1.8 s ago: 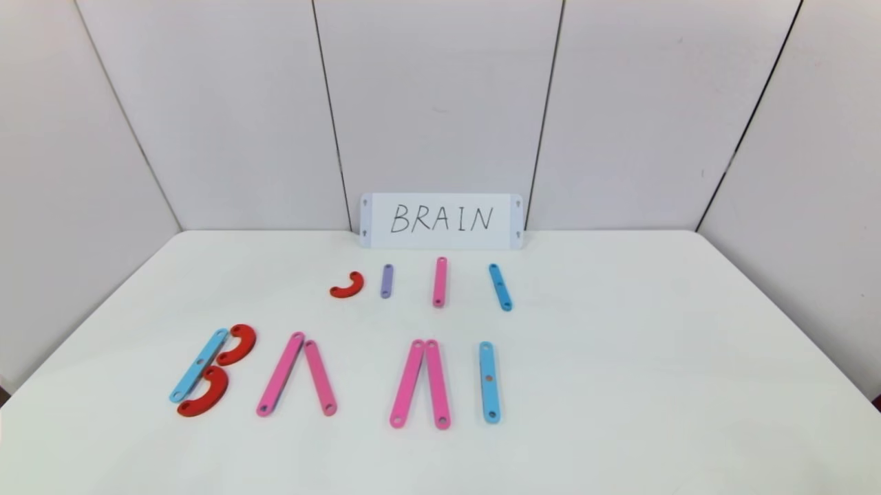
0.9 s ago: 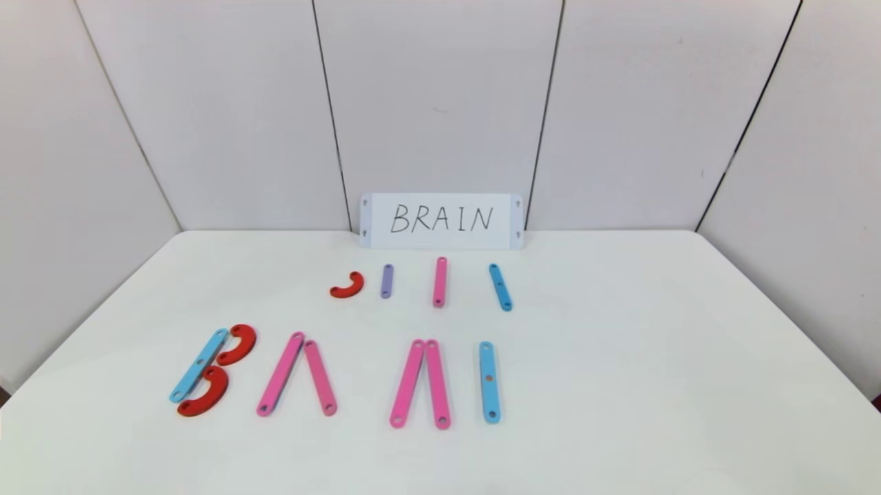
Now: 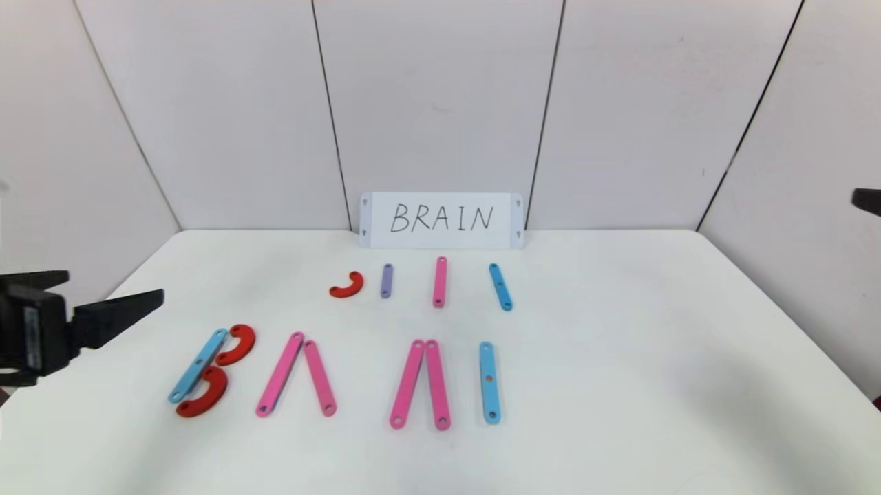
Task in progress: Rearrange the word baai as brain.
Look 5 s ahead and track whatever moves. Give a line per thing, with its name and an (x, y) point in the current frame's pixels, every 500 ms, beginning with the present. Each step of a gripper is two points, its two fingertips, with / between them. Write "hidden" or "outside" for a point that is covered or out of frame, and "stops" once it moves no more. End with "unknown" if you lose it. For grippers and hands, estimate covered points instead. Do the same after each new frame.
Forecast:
long pink strip: (279, 374) (279, 374) (279, 374) (279, 374) (279, 374) (279, 374) (273, 374) (275, 357) (273, 302) (271, 276) (272, 285)
robot's left gripper: (64, 282)/(153, 297) (161, 289)/(228, 306) (192, 332)/(250, 356) (230, 353)/(284, 378) (239, 363)/(293, 384) (250, 366)/(289, 379) (268, 371)/(276, 374) (271, 357)/(279, 359) (267, 299)/(276, 300) (267, 270)/(274, 270) (269, 285)/(277, 285)
robot's right gripper: (879, 194)/outside (709, 227)/(775, 219) (644, 274)/(699, 264) (626, 284)/(679, 275) (626, 290)/(678, 281) (624, 294)/(677, 284) (624, 297)/(677, 287) stops

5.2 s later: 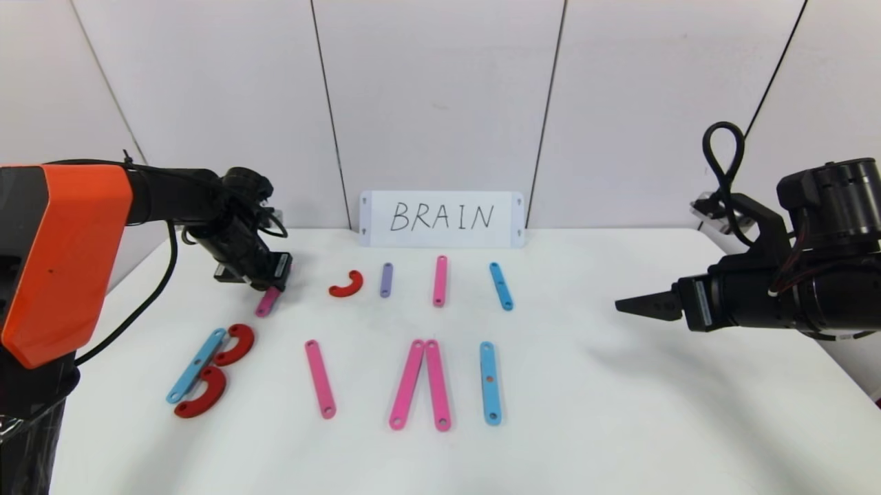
medium pink strip: (319, 378) (319, 378) (319, 378) (319, 378) (319, 378) (319, 378) (319, 379) (317, 376) (311, 367) (355, 311) (399, 256)
robot's left gripper: (268, 286)/(281, 287) (251, 283)/(296, 284) (238, 279)/(298, 274) (246, 314)/(316, 305) (269, 350)/(339, 339) (276, 370)/(344, 356) (281, 375)/(340, 364) (307, 373)/(317, 371) (305, 361)/(315, 359) (328, 296)/(337, 297) (393, 250)/(401, 250)

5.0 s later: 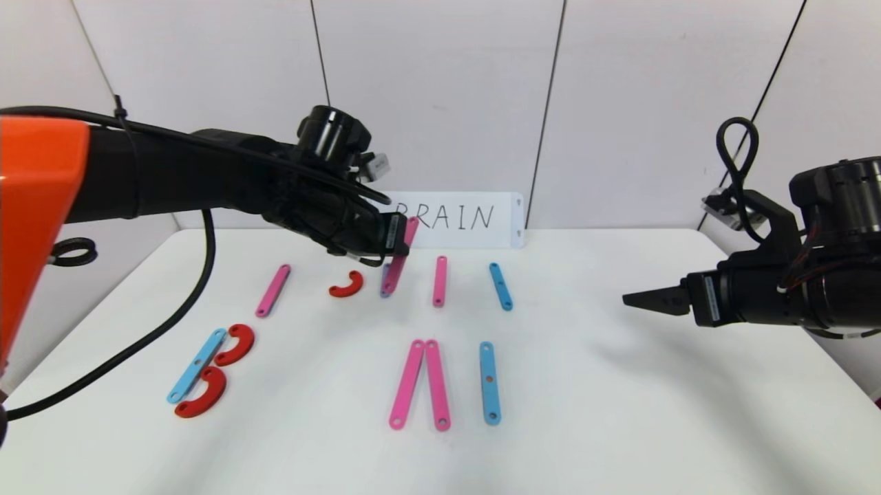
medium pink strip: (399, 256) (436, 268) (459, 280) (469, 291) (468, 298) stops
robot's left gripper: (393, 250)/(401, 250) (444, 261)/(451, 261) (457, 275)/(464, 276) (464, 286)/(471, 287) (454, 289)/(485, 291) (449, 277)/(500, 278) (417, 243)/(467, 238) (335, 239)/(385, 231) (265, 255)/(323, 257) (232, 271)/(289, 270) (234, 287)/(287, 285)

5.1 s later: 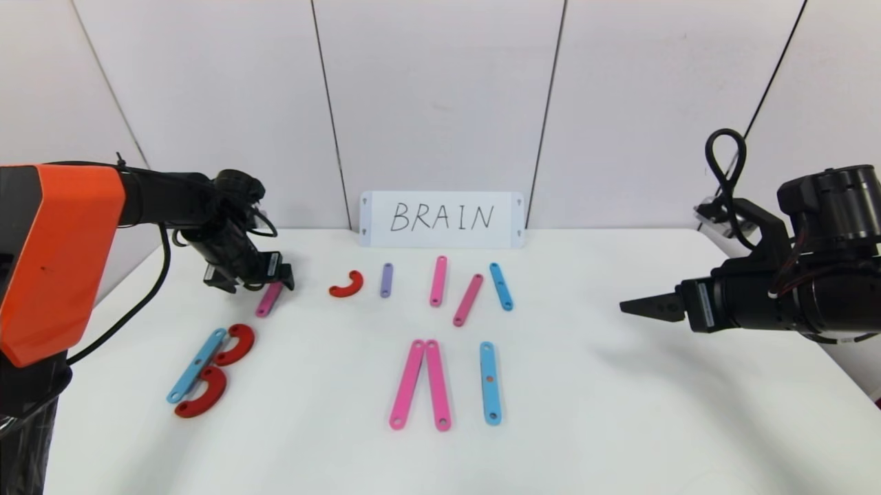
long pink strip: (273, 290) (273, 290) (268, 289) (264, 288) (269, 317) (277, 354) (277, 370) (274, 377) stops
robot's left gripper: (236, 288)/(289, 285) (257, 291)/(282, 289) (266, 291)/(274, 291) (263, 280)/(271, 279) (269, 315)/(279, 315) (276, 353)/(285, 353) (283, 368)/(293, 368) (267, 371)/(307, 372) (260, 371)/(325, 373) (277, 328)/(339, 329) (301, 280)/(354, 290)

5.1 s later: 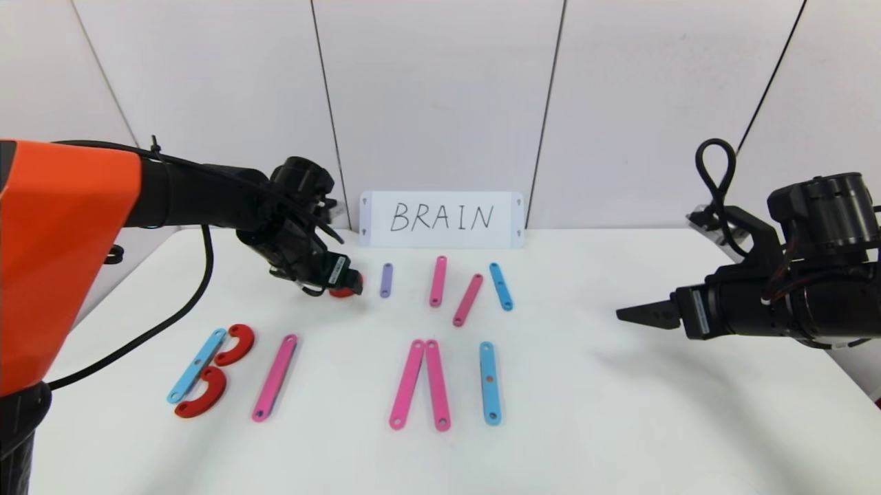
red curved piece: (347, 285) (347, 285) (347, 285) (347, 285) (347, 285) (345, 284) (343, 283) (339, 285) (332, 289) (324, 286) (322, 301)
robot's left gripper: (304, 278)/(356, 289) (315, 275)/(360, 289) (323, 280)/(366, 292) (331, 276)/(374, 289) (335, 279)/(374, 292) (347, 287)/(359, 292) (347, 291)/(353, 293) (344, 290)/(350, 293) (340, 286)/(346, 288) (331, 282)/(338, 285) (327, 296)/(336, 297)

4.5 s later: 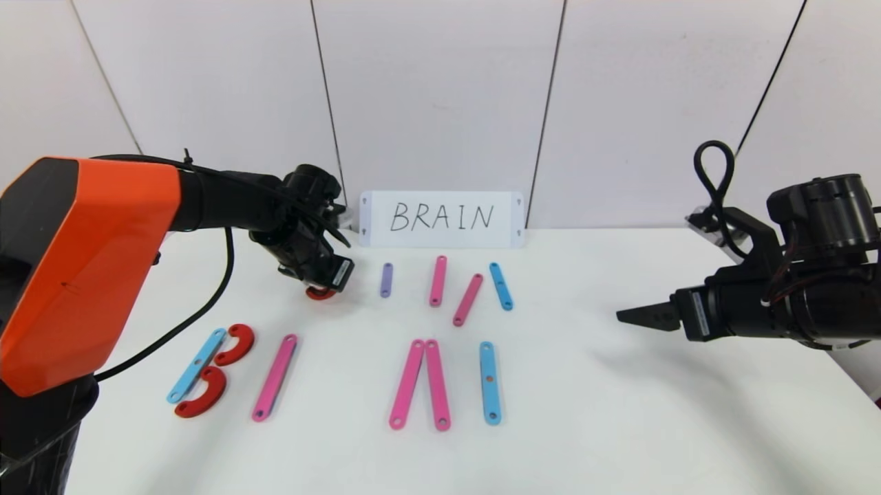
red curved piece: (324, 286) (322, 302) (320, 318) (318, 333) (317, 341) stops
robot's left gripper: (330, 283)/(337, 285) (327, 298)/(336, 299) (322, 314)/(332, 314) (322, 325)/(332, 324) (322, 331)/(331, 330) (313, 335)/(340, 331) (304, 322)/(365, 314) (334, 290)/(390, 288) (345, 280)/(397, 282) (355, 277)/(395, 279) (374, 281)/(381, 281)

